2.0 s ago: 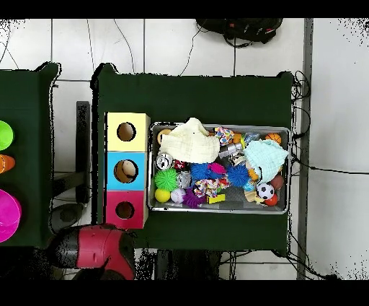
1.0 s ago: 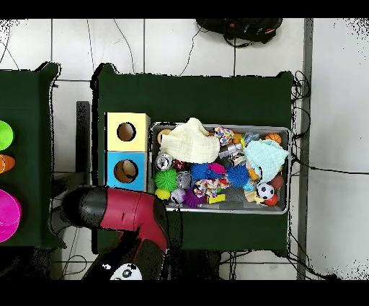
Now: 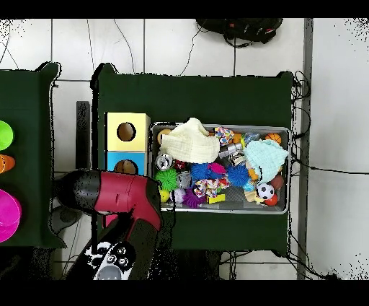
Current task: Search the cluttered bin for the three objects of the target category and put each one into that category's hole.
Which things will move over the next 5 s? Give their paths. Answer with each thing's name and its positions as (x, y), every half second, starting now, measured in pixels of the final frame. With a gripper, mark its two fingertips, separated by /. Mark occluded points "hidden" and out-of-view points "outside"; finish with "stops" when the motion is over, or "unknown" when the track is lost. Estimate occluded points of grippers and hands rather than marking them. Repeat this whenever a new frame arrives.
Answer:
gripper: (138, 192)/(138, 192) (137, 192)/(137, 192) (135, 193)/(135, 193) (133, 195)/(133, 195) (126, 194)/(137, 199) (127, 196)/(138, 201) (138, 194)/(149, 199) (188, 179)/(197, 185) (205, 182)/(214, 187) (203, 182)/(212, 187) (206, 175)/(216, 180)

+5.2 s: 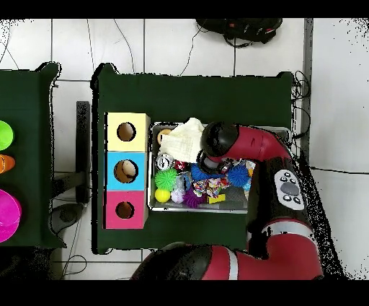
small black and white soccer ball: hidden hidden (266, 191) (266, 191) hidden hidden hidden (267, 199) (266, 201) stops
gripper: (207, 170)/(217, 175) (211, 158)/(221, 163) (224, 160)/(234, 165) (246, 173)/(257, 178) (250, 181)/(261, 185) (240, 187)/(251, 190) (247, 189)/(257, 193) (250, 188)/(260, 192) (253, 175)/(264, 178) (254, 162)/(264, 165) (253, 158)/(264, 162)

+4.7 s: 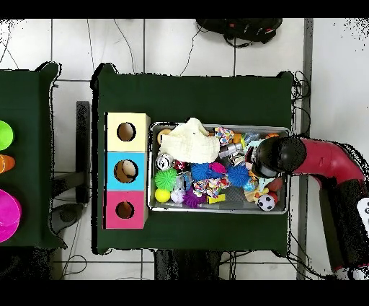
gripper: (252, 159)/(263, 162) (256, 163)/(267, 166) (259, 174)/(270, 177) (259, 192)/(270, 195) (257, 201)/(268, 203) (233, 187)/(244, 186) (229, 182)/(240, 182) (253, 193)/(264, 195) (271, 195)/(281, 197) (260, 195)/(271, 196) (247, 199)/(258, 199)

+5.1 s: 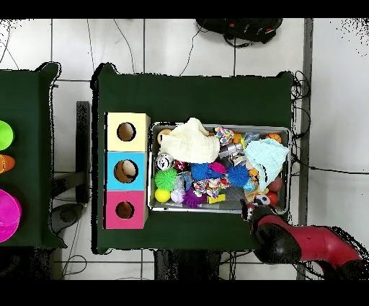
gripper: (247, 201)/(258, 201) (249, 208)/(260, 209) (252, 214)/(262, 215) (243, 215)/(254, 215) (238, 213)/(249, 213) (236, 213)/(247, 214) (237, 217)/(248, 218) (242, 208)/(253, 210) (249, 200)/(260, 202) (252, 193)/(263, 196) (250, 187)/(261, 189)

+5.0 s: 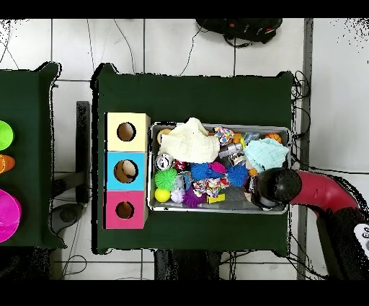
gripper: (250, 188)/(261, 190) (247, 182)/(258, 183) (253, 182)/(264, 183) (254, 189)/(264, 190) (254, 189)/(264, 190) (252, 190)/(263, 190) (249, 187)/(259, 187) (248, 187)/(258, 185) (249, 194)/(259, 191) (248, 200)/(257, 197) (248, 200)/(258, 197)

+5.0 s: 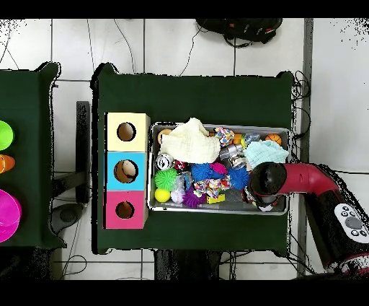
gripper: (248, 200)/(258, 197) (249, 199)/(257, 197) (249, 199)/(257, 197) (248, 199)/(257, 197) (248, 199)/(257, 196) (249, 199)/(258, 196) (248, 198)/(258, 196) (249, 198)/(258, 196) (248, 209)/(258, 207) (258, 220)/(268, 220) (256, 228)/(266, 227)

